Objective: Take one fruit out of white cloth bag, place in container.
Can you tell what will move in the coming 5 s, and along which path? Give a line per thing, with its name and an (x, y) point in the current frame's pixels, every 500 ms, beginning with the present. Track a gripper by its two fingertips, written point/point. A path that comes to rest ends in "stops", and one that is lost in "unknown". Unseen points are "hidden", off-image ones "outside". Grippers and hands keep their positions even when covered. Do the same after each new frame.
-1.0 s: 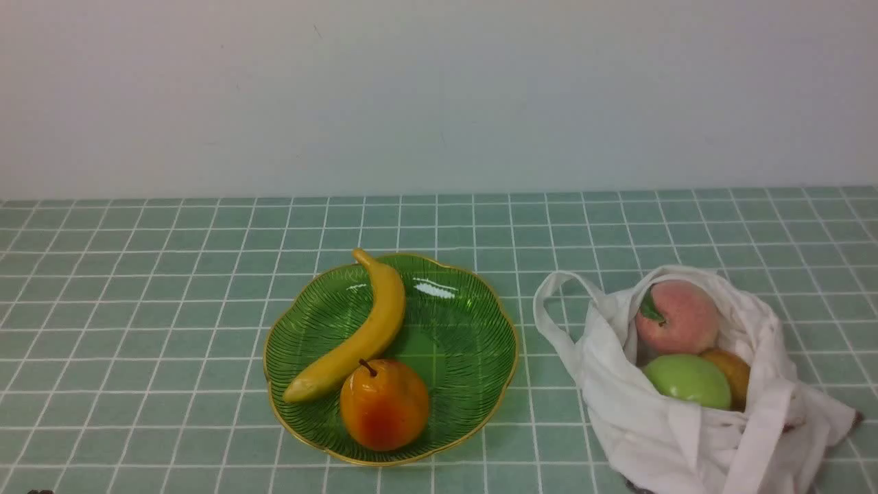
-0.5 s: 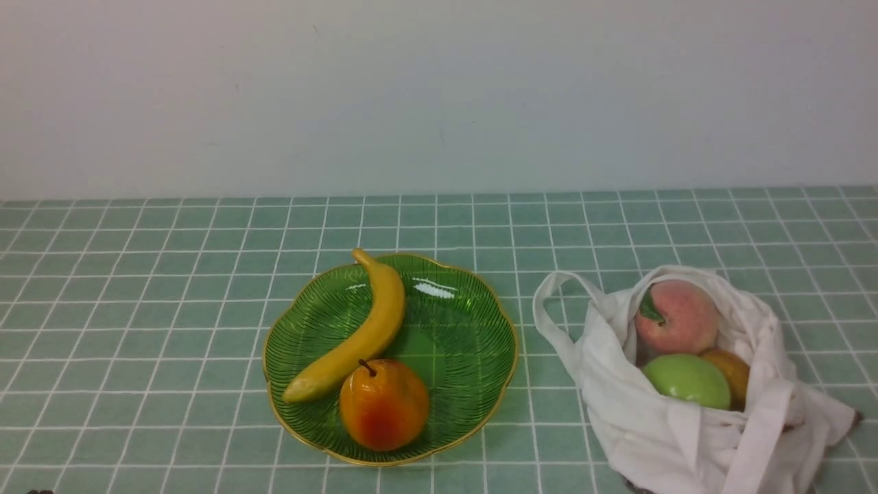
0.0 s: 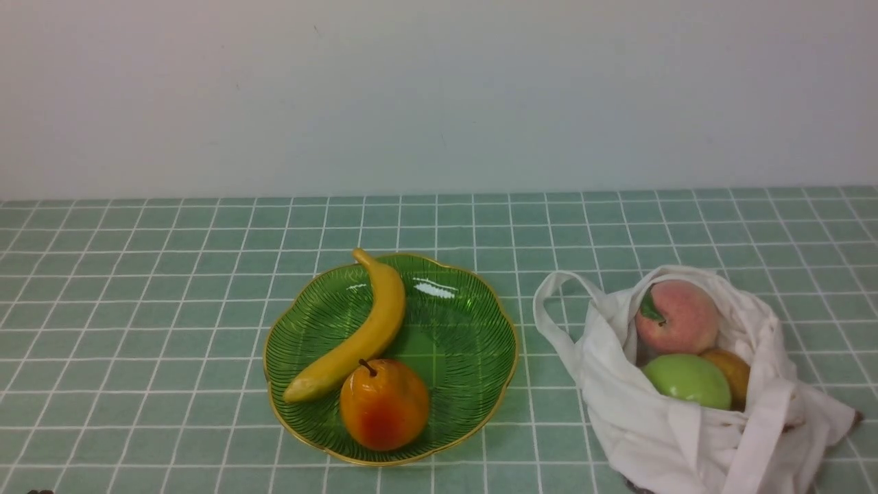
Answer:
green apple: (686, 388) (686, 388) (686, 388) (686, 388) (686, 388) (688, 388) (690, 388) (693, 387) (734, 351) (687, 261) (477, 294)
robot's right gripper: outside outside outside outside (790, 322)/(791, 322) (676, 344)/(720, 337) (650, 376)/(724, 365) (653, 389)/(720, 379) (696, 337)/(770, 322) (666, 210)/(744, 203) (441, 307)/(498, 274)

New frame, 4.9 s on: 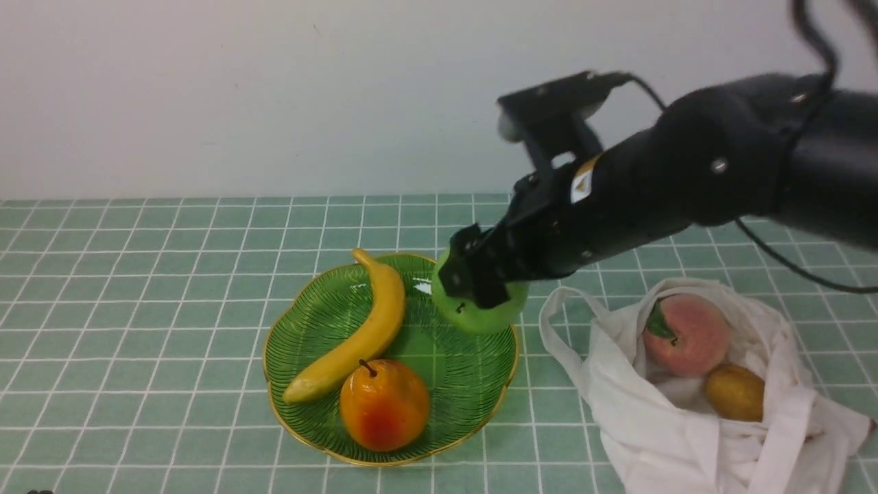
green apple: (479, 290) (469, 314) (459, 338) (451, 357) stops
robot's right gripper: (456, 278)/(517, 249) (428, 340)/(487, 307) (444, 294)/(503, 266) outside outside outside outside outside outside outside outside

